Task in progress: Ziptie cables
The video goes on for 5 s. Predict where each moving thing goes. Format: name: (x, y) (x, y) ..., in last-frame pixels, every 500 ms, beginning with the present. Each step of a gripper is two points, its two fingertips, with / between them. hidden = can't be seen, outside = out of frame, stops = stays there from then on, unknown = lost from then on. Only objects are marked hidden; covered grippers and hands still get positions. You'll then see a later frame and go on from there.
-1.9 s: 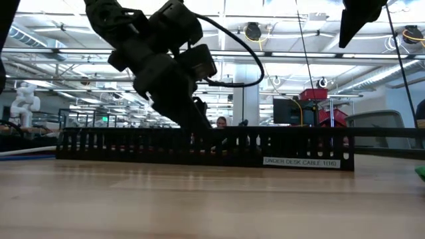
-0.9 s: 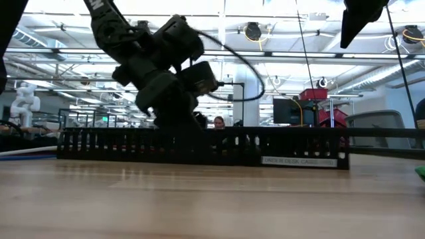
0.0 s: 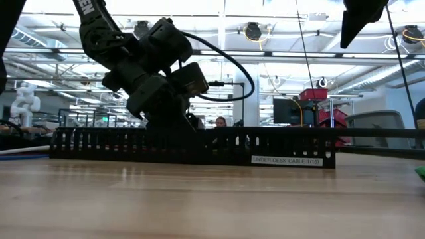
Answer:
robot's left gripper: (213, 158)/(205, 152) (217, 154)/(209, 150) (217, 152)/(211, 149) (217, 152)/(211, 149) (217, 152)/(211, 149) (218, 151)/(212, 148) (219, 150)/(213, 148) (233, 136)/(228, 128) (195, 98)/(187, 86) (147, 134)/(132, 126) (141, 140)/(122, 136)
robot's right gripper: (342, 45)/(343, 48) (342, 46)/(342, 49) (312, 63)/(312, 66) (283, 120)/(285, 121) (286, 129)/(287, 129) (262, 140)/(264, 141) (256, 139)/(258, 139) (251, 138)/(253, 138) stops

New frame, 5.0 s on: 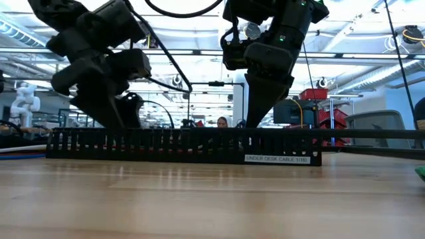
robot's left gripper: (141, 140)/(122, 136) (143, 163)/(125, 162) (151, 160)/(138, 160) (150, 159)/(139, 160) (151, 159)/(141, 159) (152, 158)/(141, 159) (156, 156)/(147, 156) stops
robot's right gripper: (252, 135)/(254, 136) (252, 136)/(254, 136) (252, 135)/(254, 136) (249, 134)/(250, 135) (235, 138)/(237, 138) (215, 150)/(218, 150) (187, 132)/(192, 135) (192, 86)/(194, 87) (263, 94)/(263, 94) (267, 131)/(267, 131) (236, 144)/(236, 144)

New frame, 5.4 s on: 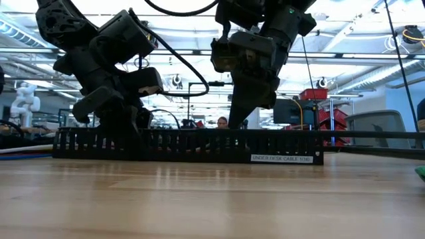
black slotted cable tray: (189, 145) (190, 144) (190, 144) (199, 143) (203, 146) stops
black zip tie: (173, 115) (174, 114) (174, 114) (177, 112) (179, 112) hidden (154, 114) hidden hidden (159, 121) (155, 119)
white cable: (120, 147) (121, 147) (122, 147) (127, 144) (129, 149) stops
blue cable: (114, 155) (114, 154) (115, 154) (120, 152) (122, 156) stops
robot's left gripper: (158, 157)/(149, 158) (159, 156)/(151, 157) (159, 156)/(151, 157) (166, 150)/(158, 146) (162, 153)/(151, 145) (200, 115)/(197, 96) (202, 140)/(197, 127) (208, 136)/(202, 132) (205, 147)/(197, 144) (209, 146)/(204, 142) (209, 146)/(204, 142)
robot's right gripper: (232, 138)/(232, 138) (233, 126)/(233, 126) (239, 114)/(239, 114) (249, 78)/(249, 78) (249, 65)/(249, 65) (265, 69)/(265, 69) (266, 68)/(266, 68) (266, 69)/(266, 69) (264, 69)/(264, 69) stops

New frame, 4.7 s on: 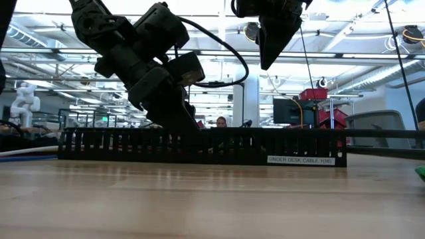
black zip tie: (159, 121) (153, 118) (150, 119) (150, 119) (150, 119) (150, 119) (150, 118) (153, 118) (156, 118) hidden (179, 109)
white cable: (129, 149) (129, 148) (129, 148) (129, 148) (129, 148) (129, 148) (129, 148) (129, 148) (135, 148) (150, 147) (150, 147)
blue cable: (122, 156) (123, 155) (123, 155) (123, 155) (123, 155) (123, 155) (122, 155) (123, 155) (127, 155) (141, 154) (141, 154)
robot's left gripper: (209, 146)/(204, 142) (209, 145)/(205, 143) (209, 145)/(206, 144) (209, 145)/(206, 144) (209, 145)/(206, 144) (209, 145)/(206, 144) (208, 146)/(204, 146) (207, 146)/(204, 146) (206, 140)/(202, 139) (184, 123)/(170, 120) (153, 135)/(134, 129)
robot's right gripper: (264, 69)/(264, 69) (259, 70)/(259, 70) (258, 69)/(258, 69) (258, 69)/(258, 69) (292, 101)/(292, 101) (311, 123)/(311, 123) (275, 141)/(275, 141) (268, 140)/(268, 140) stops

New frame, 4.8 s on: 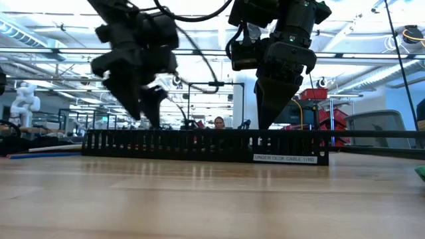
black slotted cable tray: (205, 145) (205, 145) (205, 145) (205, 145) (206, 145) (206, 145) (196, 145) (193, 145) stops
black zip tie: (179, 108) (178, 110) (178, 111) (178, 112) (178, 110) (177, 109) (177, 106) (177, 106) (176, 106) (173, 110) (170, 115)
white cable: (150, 147) (150, 147) (151, 147) (150, 147) (146, 148) (142, 148) (129, 149) (124, 149) stops
blue cable: (141, 154) (141, 154) (142, 154) (142, 154) (139, 154) (137, 154) (122, 156) (118, 156) stops
robot's left gripper: (158, 127)/(140, 119) (156, 144)/(137, 141) (159, 151)/(137, 156) (153, 152)/(132, 159) (145, 148)/(122, 150) (149, 154)/(126, 156) (152, 150)/(134, 144) (152, 147)/(139, 144) stops
robot's right gripper: (265, 140)/(265, 140) (265, 140)/(265, 140) (265, 140)/(265, 140) (264, 140)/(264, 140) (264, 140)/(264, 140) (269, 140)/(269, 140) (276, 142)/(276, 142) (276, 142)/(276, 142) (264, 139)/(264, 139) (226, 126)/(226, 126) (204, 134)/(204, 134)

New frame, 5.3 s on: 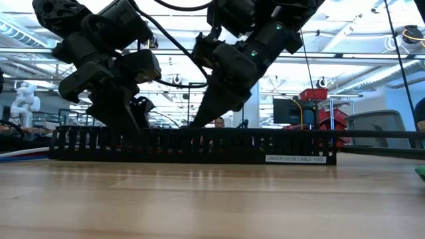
black slotted cable tray: (193, 145) (197, 145) (197, 145) (197, 145) (197, 145) (197, 145) (196, 145) (191, 145) (184, 145) (176, 145) (165, 145)
black zip tie: (168, 118) (165, 114) (172, 116) (172, 116) (172, 116) (172, 116) (172, 116) (167, 115) (162, 115) (153, 115) (142, 115)
white cable: (124, 149) (127, 149) (129, 148) (129, 148) (129, 148) (129, 148) (129, 148) (124, 148) (118, 148) (109, 148) (100, 148)
blue cable: (118, 156) (121, 155) (123, 155) (123, 155) (123, 155) (123, 155) (123, 155) (118, 155) (111, 155) (102, 155) (93, 155)
robot's left gripper: (154, 145)/(143, 143) (156, 144)/(145, 142) (156, 144)/(146, 142) (156, 144)/(146, 142) (156, 144)/(146, 143) (156, 144)/(146, 143) (156, 144)/(147, 143) (157, 144)/(148, 143) (156, 144)/(147, 143) (130, 148)/(115, 148) (125, 147)/(109, 147)
robot's right gripper: (198, 140)/(198, 140) (167, 138)/(167, 138) (152, 107)/(152, 107) (227, 95)/(226, 96) (351, 101)/(350, 101) outside outside outside outside (419, 136)/(419, 136) outside

